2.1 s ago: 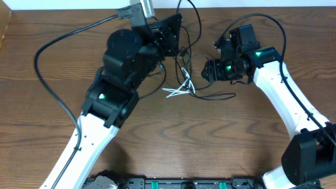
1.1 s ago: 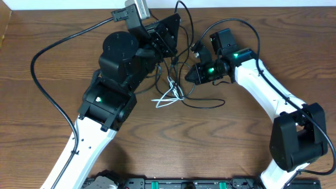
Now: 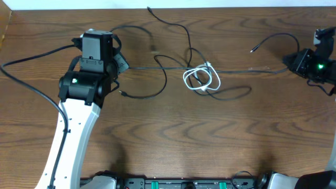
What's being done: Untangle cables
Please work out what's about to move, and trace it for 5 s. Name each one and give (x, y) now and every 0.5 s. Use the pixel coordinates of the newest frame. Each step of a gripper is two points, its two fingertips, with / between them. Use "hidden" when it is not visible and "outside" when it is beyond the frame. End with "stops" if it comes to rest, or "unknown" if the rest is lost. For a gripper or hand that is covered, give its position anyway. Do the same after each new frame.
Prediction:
short black cable: (207, 64) (165, 89) (160, 88) (161, 66) (154, 61) (152, 65) (150, 66) (150, 69) (149, 74) (152, 74) (159, 66)
long black cable: (188, 72) (189, 77) (189, 79) (189, 78) (186, 78) (183, 80) stops
white cable: (202, 77) (196, 103) (190, 109) (191, 103) (186, 103) (181, 106) (181, 107) (181, 107) (181, 108) (182, 108) (187, 105)
robot's left gripper: (112, 59)/(113, 59) (111, 61)/(112, 60) (123, 36)/(123, 36) outside outside outside outside outside outside outside (133, 21)/(134, 20)
robot's right gripper: (285, 58)/(285, 58) (298, 64)/(305, 68) (275, 65)/(286, 70) (237, 67)/(248, 68) (212, 73)/(225, 70) (179, 74)/(189, 65) (153, 83)/(162, 72) (148, 91)/(156, 82) (151, 83)/(158, 73) (134, 100)/(139, 93) (160, 84)/(160, 84)

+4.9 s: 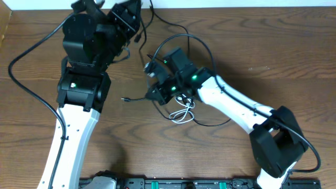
short black cable: (155, 76) (169, 39) (155, 74) (150, 97) (159, 102) (105, 62) (41, 80) (38, 90) (34, 94) (25, 91) (24, 93)
long black cable: (183, 80) (186, 75) (189, 74) stops
white cable: (183, 109) (197, 93) (206, 96) (211, 97) stops
robot's left gripper: (138, 5)/(138, 5) (117, 37)/(118, 36) (117, 43)/(118, 42) (106, 46)/(107, 46) (110, 50)/(111, 49) outside outside outside outside outside (8, 67)/(15, 54)
robot's right gripper: (149, 94)/(149, 94) (209, 45)/(209, 45) (259, 41)/(259, 41) (283, 37)/(283, 37) (266, 42)/(266, 42) (260, 49)/(260, 49) (260, 50)/(260, 50) (259, 54)/(259, 54) stops

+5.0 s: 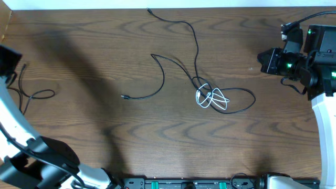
short black cable: (24, 93) (21, 104) stops
long black cable: (191, 74) (191, 74) (191, 74) (191, 74) (191, 74) (191, 74) (191, 74) (191, 72) (190, 65) (188, 60) (187, 58)
white cable: (211, 97) (211, 97) (211, 97) (211, 97) (211, 97) (211, 98) (211, 98) (208, 94) (200, 79) (197, 72) (197, 69)
robot's left gripper: (8, 67)/(15, 54) (72, 50)/(83, 40) (126, 64)/(139, 56) (165, 67)/(185, 63) (187, 74)/(208, 75) (189, 85)/(208, 78) (196, 87)/(208, 80) (205, 80)/(206, 80) (210, 49)/(211, 48) (211, 43)/(212, 42) (212, 37)/(213, 36)
robot's right gripper: (258, 56)/(258, 56) (258, 57)/(258, 57) (258, 57)/(258, 57) (258, 58)/(259, 58) (258, 58)/(259, 59) (258, 59)/(259, 59) (258, 60)/(260, 60) (256, 65)/(258, 65) (241, 68)/(242, 68) (223, 64)/(225, 65) (205, 61)/(210, 63)

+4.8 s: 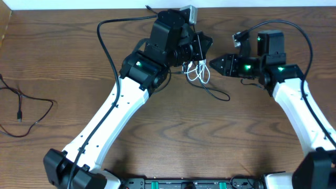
white cable: (197, 69) (197, 69) (193, 68) (190, 68) (189, 69) (187, 68) (189, 69) (191, 71) (195, 72) (203, 70) (217, 62)
robot's left gripper: (211, 40)/(212, 39) (210, 35)/(211, 35) (201, 29)/(202, 29) (200, 30)/(201, 29) (199, 31)/(200, 30) (199, 31)/(200, 31) (199, 32)/(200, 31) (197, 37)/(198, 37) (169, 49)/(170, 48) (168, 60)/(169, 59) (169, 68)/(170, 68)
robot's right gripper: (210, 63)/(215, 64) (199, 60)/(204, 61) (199, 57)/(203, 58) (188, 61)/(192, 62) (188, 61)/(190, 62) (188, 62)/(189, 62) (189, 67)/(189, 67) (191, 70)/(191, 70) (196, 73)/(196, 73) (202, 67)/(202, 67) (216, 58)/(216, 58)

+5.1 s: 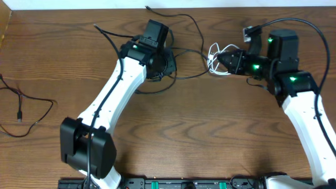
long black cable: (190, 60) (194, 67) (193, 70) (191, 69) (189, 66) (188, 66) (187, 66) (187, 66) (188, 63) stops
white cable: (219, 60) (202, 91) (200, 96) (198, 92) (191, 87) (187, 86) (183, 86) (186, 85) (201, 79) (208, 77) (195, 83)
robot's left gripper: (170, 70)/(171, 69) (171, 78)/(172, 77) (172, 77)/(173, 76) (184, 61)/(185, 60) (190, 55)/(191, 55) (192, 55)/(193, 55) (192, 56)/(192, 56) (188, 55)/(189, 55) (163, 57)/(164, 57) (159, 65)/(160, 65) (162, 67)/(163, 67)
robot's right gripper: (218, 57)/(218, 57) (220, 51)/(220, 51) (228, 55)/(229, 55) (209, 70)/(223, 72) (198, 80)/(208, 80) (192, 83)/(200, 85) (192, 84)/(196, 85) (194, 84)/(194, 84) (215, 71)/(215, 71) (250, 55)/(250, 55) (253, 58)/(258, 59)

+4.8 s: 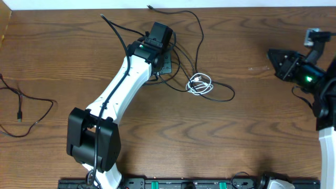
long black cable: (186, 64) (184, 62) (181, 59) (182, 57) (184, 57) (185, 58) (182, 57) (180, 57) (183, 57) (189, 55) (192, 56)
white cable: (200, 85) (191, 82) (182, 80) (186, 77) (191, 79) (211, 72) (225, 65) (237, 60) (250, 51) (263, 41) (275, 39)
robot's left gripper: (159, 67)/(160, 67) (175, 64)/(175, 64) (185, 40)/(186, 41) (191, 34)/(192, 34) (197, 35)/(198, 35) (165, 46)/(167, 46) (133, 46)/(134, 46) (128, 51)/(129, 50) (132, 57)/(133, 57) (128, 57)/(129, 57) (122, 57)/(123, 57)
robot's right gripper: (269, 52)/(269, 52) (226, 64)/(233, 66) (212, 71)/(220, 73) (198, 75)/(208, 76) (196, 80)/(205, 81) (224, 70)/(224, 70) (271, 59)/(271, 59) (270, 49)/(270, 49) (291, 26)/(291, 26) outside outside

